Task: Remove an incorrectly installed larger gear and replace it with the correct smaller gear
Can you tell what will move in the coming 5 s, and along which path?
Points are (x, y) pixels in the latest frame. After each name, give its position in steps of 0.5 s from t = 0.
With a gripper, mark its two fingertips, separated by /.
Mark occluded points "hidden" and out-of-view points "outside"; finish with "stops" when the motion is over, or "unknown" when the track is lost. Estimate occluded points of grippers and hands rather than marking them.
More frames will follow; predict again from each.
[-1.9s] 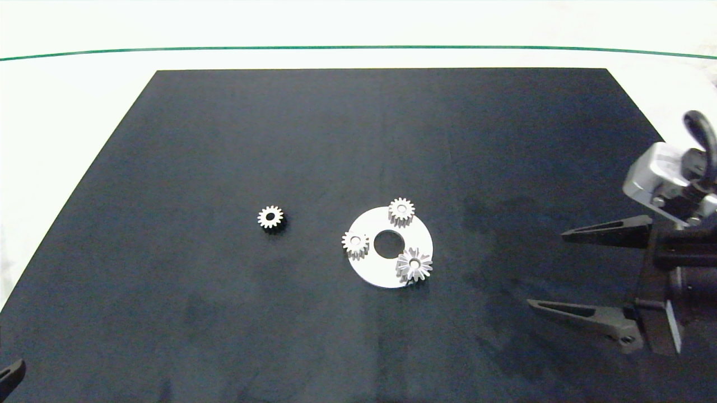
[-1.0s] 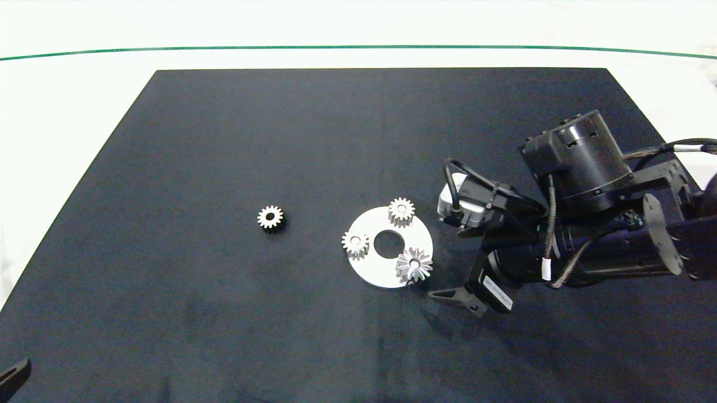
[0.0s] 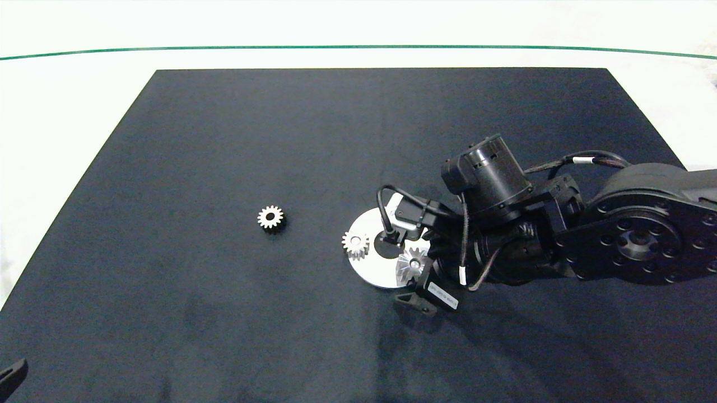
large silver gear: (414, 265) (414, 265) (414, 265) (414, 265) (414, 265) (414, 265) (413, 264) (427, 254) (484, 242) (527, 244) (523, 250)
robot's left gripper: outside/(18, 367) outside/(16, 367) outside/(17, 369) outside/(15, 370) outside/(12, 372) outside/(11, 372) outside/(14, 375) outside/(21, 380) outside/(22, 384) outside/(20, 385) outside/(17, 387)
robot's right gripper: (402, 291)/(428, 234) (397, 284)/(422, 233) (399, 279)/(420, 237) (401, 276)/(417, 242) (404, 274)/(416, 248) (406, 269)/(414, 252) (404, 269)/(412, 253) (411, 265)/(419, 247) (481, 242)/(491, 226) (524, 251)/(534, 238) (517, 253)/(527, 241)

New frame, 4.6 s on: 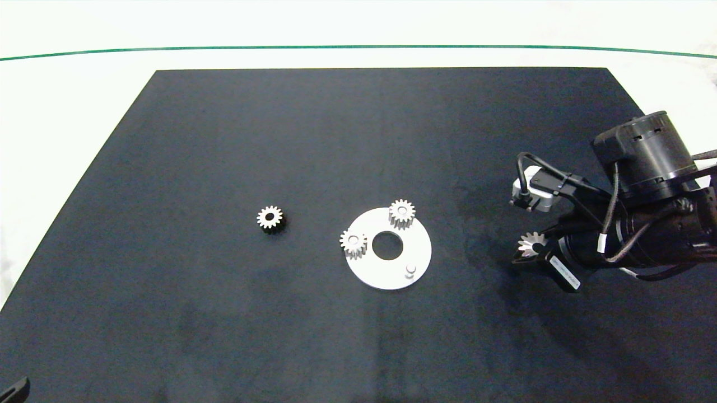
robot's left gripper: outside/(20, 385) outside/(17, 387) outside/(16, 387) outside/(19, 370) (8, 300)/(92, 350) (148, 261)/(207, 311) (208, 231)/(263, 269) (235, 219)/(286, 251) (249, 206)/(297, 235) (248, 205)/(295, 231) (250, 204)/(290, 226)
robot's right gripper: (525, 252)/(535, 239) (516, 254)/(526, 242) (504, 273)/(542, 233) (521, 261)/(564, 218) (593, 222)/(656, 174) (672, 175)/outside (677, 175)/outside (681, 182)/outside stops

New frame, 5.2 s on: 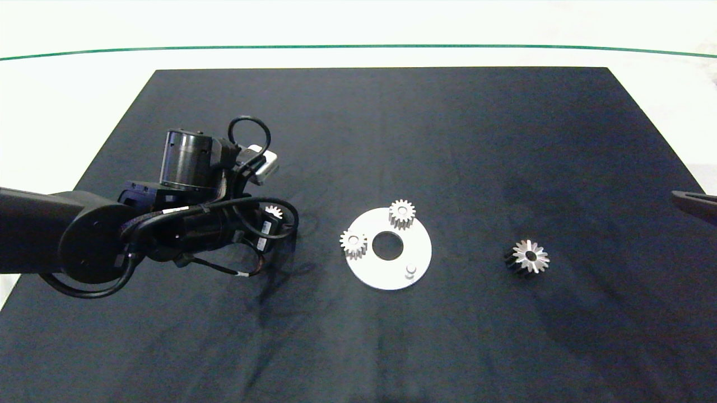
robot's left gripper: (252, 206)/(289, 226) (256, 209)/(286, 226) (259, 212)/(282, 224) (264, 214)/(279, 223) (265, 220)/(274, 225) (261, 206)/(271, 212) (250, 206)/(264, 215) (229, 195)/(283, 230) (236, 198)/(286, 226) (232, 203)/(281, 228) (237, 204)/(286, 227)
robot's right gripper: (681, 189)/outside (679, 192)/outside (680, 192)/outside (679, 194)/outside (676, 199)/outside (675, 207)/outside (673, 213)/outside (675, 214)/outside (677, 218)/outside stops

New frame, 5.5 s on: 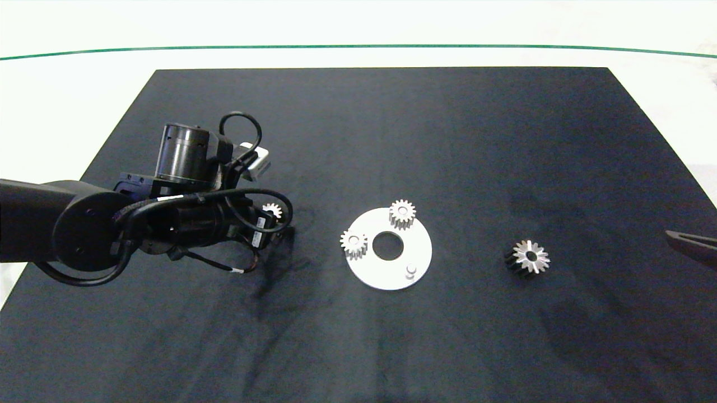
robot's left gripper: (241, 206)/(288, 228) (248, 207)/(287, 225) (253, 210)/(284, 224) (255, 212)/(279, 223) (260, 215)/(276, 223) (264, 218)/(273, 222) (268, 219)/(275, 222) (267, 214)/(273, 217) (271, 210)/(278, 214) (245, 203)/(295, 230) (244, 203)/(295, 230)
robot's right gripper: (675, 229)/outside (674, 230)/outside (673, 230)/outside (673, 231)/outside (675, 232)/outside (676, 235)/outside (677, 238)/outside (682, 237)/outside (688, 236)/outside stops

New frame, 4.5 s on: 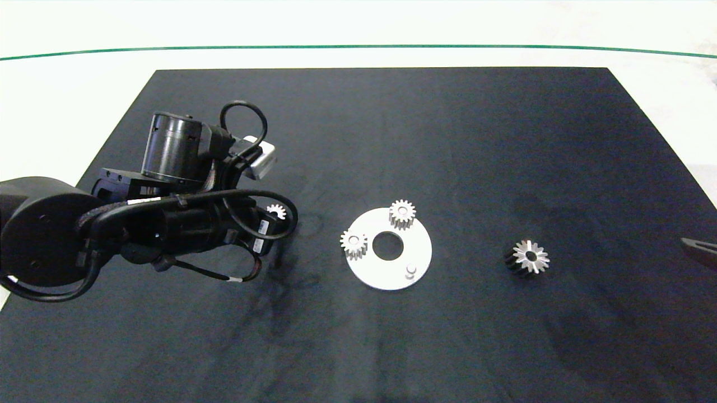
robot's left gripper: (245, 204)/(295, 231) (244, 203)/(295, 230) (249, 202)/(301, 221) (252, 206)/(303, 224) (254, 212)/(305, 230) (259, 210)/(306, 227) (262, 209)/(301, 223) (266, 213)/(298, 225) (271, 216)/(294, 225) (276, 218)/(292, 224) (281, 221)/(289, 224)
robot's right gripper: (691, 236)/outside (690, 239)/outside (688, 246)/outside (687, 248)/outside (686, 250)/outside (688, 250)/outside (690, 250)/outside stops

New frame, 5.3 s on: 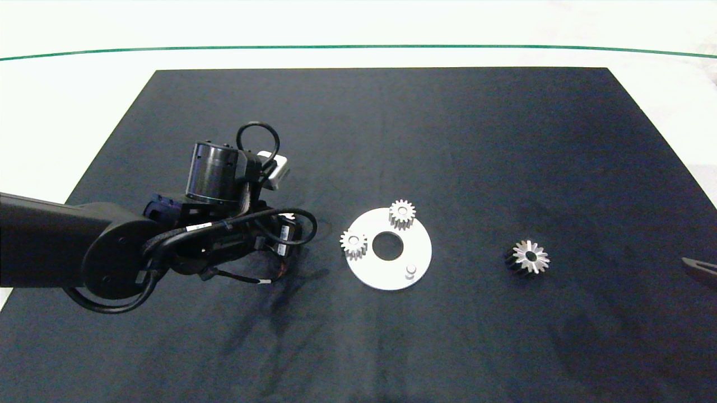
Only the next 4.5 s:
small silver gear: (283, 222) (285, 219) (286, 217) (297, 232) (316, 257) (348, 285) (388, 290) hidden hidden hidden
robot's left gripper: (281, 222)/(288, 224) (281, 218)/(288, 220) (279, 211)/(287, 214) (291, 230)/(299, 234) (308, 260)/(317, 267) (345, 277)/(353, 286) (388, 279)/(396, 288) (409, 266)/(417, 275) (418, 253)/(425, 261) (426, 259)/(433, 267)
robot's right gripper: (692, 255)/outside (692, 255)/outside (692, 255)/outside (700, 264)/outside outside outside outside outside outside outside

